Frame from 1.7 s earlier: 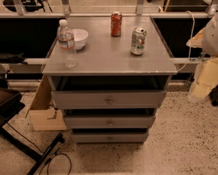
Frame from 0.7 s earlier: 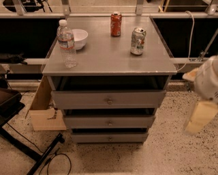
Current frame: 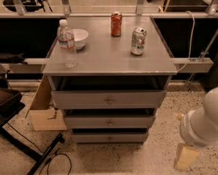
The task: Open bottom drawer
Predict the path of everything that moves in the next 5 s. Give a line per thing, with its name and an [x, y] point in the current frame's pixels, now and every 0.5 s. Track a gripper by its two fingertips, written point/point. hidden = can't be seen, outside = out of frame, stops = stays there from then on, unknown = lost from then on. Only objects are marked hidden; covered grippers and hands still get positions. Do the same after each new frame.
robot gripper with yellow fingers: [176, 116]/[178, 168] [172, 130]/[174, 173] [162, 134]/[165, 174] [150, 132]/[152, 171] [137, 126]/[139, 158] [137, 127]/[139, 156] [137, 128]/[139, 156] [135, 132]/[138, 159] [133, 136]/[136, 162] [130, 136]/[135, 162] [129, 133]/[133, 158]

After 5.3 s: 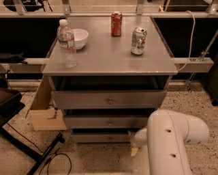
gray drawer with round knob: [110, 136] [110, 136] [110, 136] [110, 137] [110, 138] [110, 139] [110, 139] [110, 139] [110, 140] stops
robot gripper with yellow fingers: [128, 131]/[132, 156] [128, 131]/[130, 151] [128, 133]/[129, 144] [129, 135]/[130, 143] [131, 137]/[131, 142] [131, 138]/[132, 143] [131, 139]/[132, 144] [132, 139]/[132, 144] [132, 141]/[133, 145] [133, 143]/[133, 147] [134, 144]/[134, 148]

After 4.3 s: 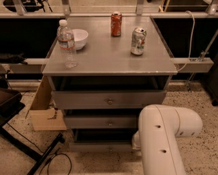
robot gripper with yellow fingers: [133, 142]/[133, 147] [133, 143]/[134, 148] [134, 145]/[134, 149] [134, 146]/[135, 151] [135, 148]/[135, 152] [135, 150]/[136, 154] [136, 150]/[136, 155] [136, 150]/[136, 155] [136, 150]/[136, 156] [136, 145]/[137, 166] [136, 143]/[137, 170]

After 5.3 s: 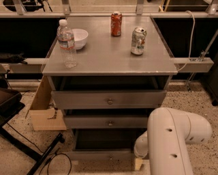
robot gripper with yellow fingers: [135, 144]/[137, 170] [136, 149]/[137, 169] [136, 153]/[137, 166] [136, 155]/[137, 162] [137, 155]/[137, 161] [137, 154]/[137, 160] stops

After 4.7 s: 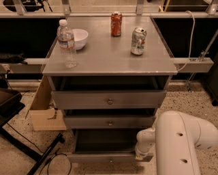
robot gripper with yellow fingers: [137, 154]/[137, 159] [137, 154]/[137, 158] [137, 154]/[137, 158] [137, 151]/[137, 162] [137, 145]/[137, 172] [137, 143]/[137, 170] [138, 141]/[138, 168] [139, 143]/[139, 169] [140, 151]/[140, 169] [140, 156]/[140, 164] [140, 156]/[140, 162]

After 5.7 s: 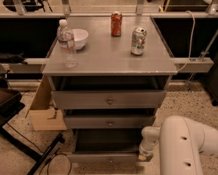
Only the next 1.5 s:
robot gripper with yellow fingers: [140, 155]/[141, 159] [140, 155]/[141, 159] [140, 150]/[140, 164] [140, 144]/[139, 169]

